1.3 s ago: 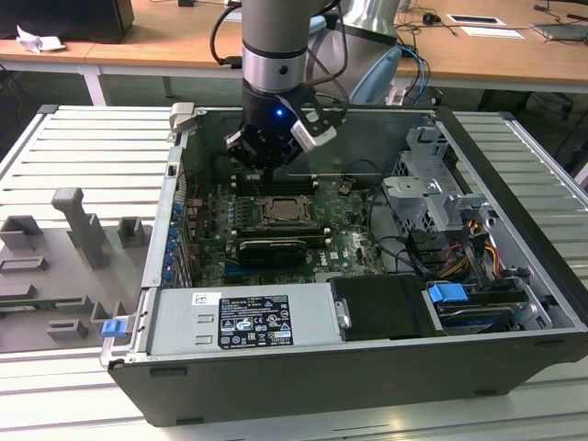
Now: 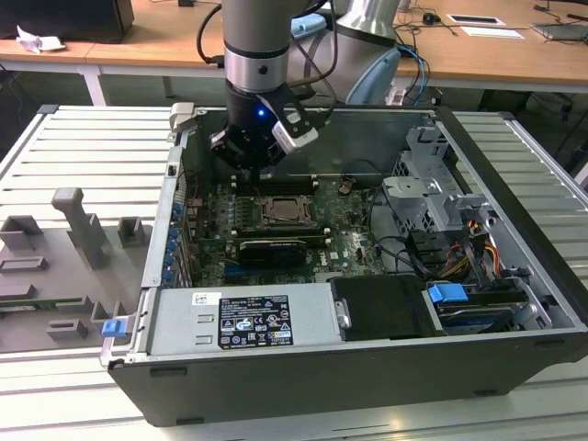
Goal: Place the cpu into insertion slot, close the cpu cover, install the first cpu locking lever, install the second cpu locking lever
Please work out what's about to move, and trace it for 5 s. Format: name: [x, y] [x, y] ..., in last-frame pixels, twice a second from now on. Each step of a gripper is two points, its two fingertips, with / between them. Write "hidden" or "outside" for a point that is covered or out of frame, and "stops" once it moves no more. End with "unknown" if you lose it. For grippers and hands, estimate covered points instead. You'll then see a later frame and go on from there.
first metal CPU locking lever: [257, 188] [257, 188] [257, 188] [257, 188] [257, 188] [257, 188] [257, 188] [258, 188] [260, 188] [264, 186] [280, 188]
gripper: [253, 189]/[253, 189] [252, 189]/[252, 189] [246, 189]/[246, 189] [241, 189]/[241, 189] [239, 185]/[238, 185] [240, 180]/[240, 181] [241, 180]/[240, 180] [245, 180]/[245, 180] [250, 180]/[250, 180] [261, 181]/[261, 181] [282, 183]/[281, 183]

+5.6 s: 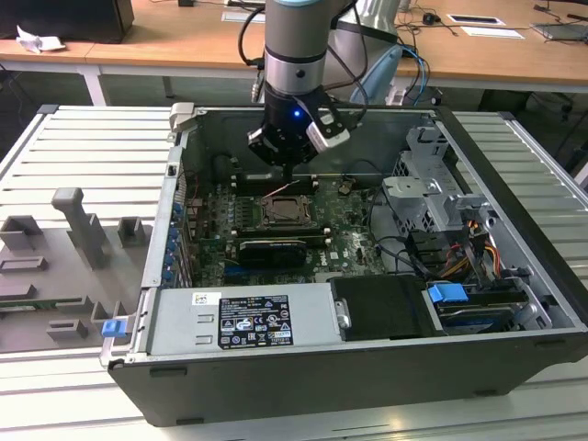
gripper: [285, 185]/[285, 185] [285, 187]/[284, 187] [284, 188]/[284, 188] [288, 190]/[288, 190] [290, 193]/[290, 193] [291, 196]/[291, 196] [291, 197]/[291, 197] [291, 198]/[290, 198] [291, 197]/[290, 197] [291, 190]/[290, 190] [285, 183]/[285, 183]

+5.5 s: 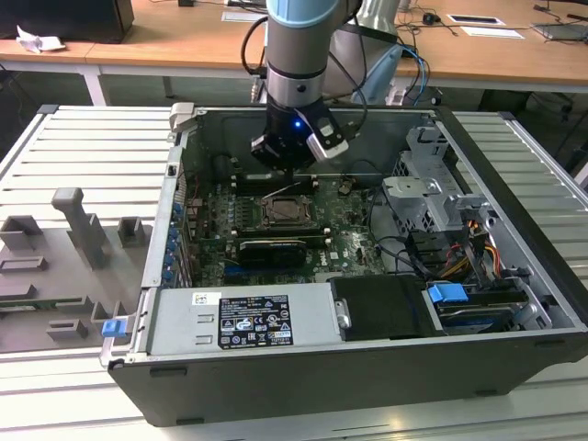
gripper: [286, 188]/[286, 188] [291, 192]/[291, 192] [292, 196]/[291, 196] stops

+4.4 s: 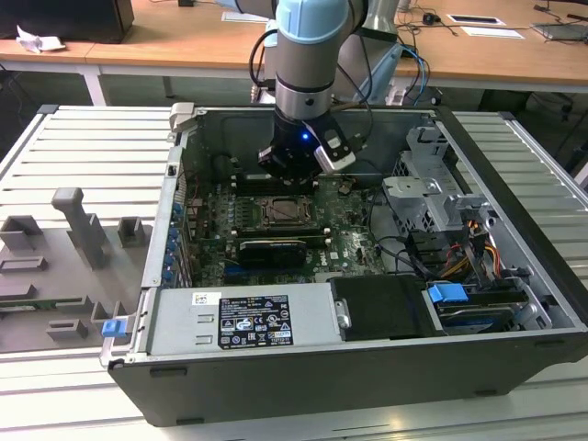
gripper: [293, 197]/[292, 197] [293, 198]/[292, 198] [293, 199]/[292, 199] [293, 201]/[293, 201] [294, 194]/[293, 194] [295, 185]/[294, 185] [295, 189]/[295, 189] [297, 201]/[296, 201] [297, 216]/[297, 216] [290, 222]/[290, 222] [287, 221]/[286, 221]

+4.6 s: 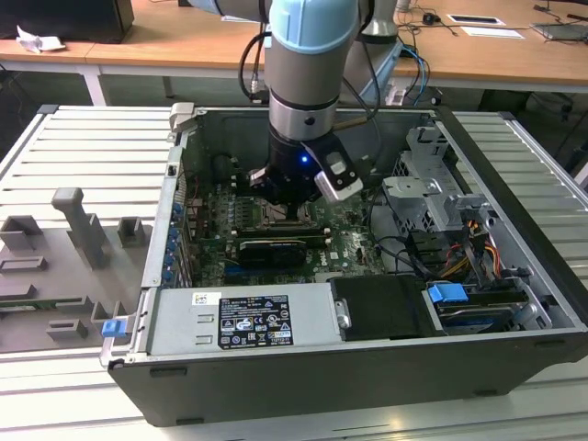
gripper: [289, 222]/[289, 222] [286, 221]/[286, 221] [282, 223]/[282, 223] [277, 225]/[277, 225] [274, 225]/[273, 225] [271, 225]/[271, 225] [271, 226]/[270, 226] [267, 225]/[267, 225] [266, 226]/[266, 226] stops

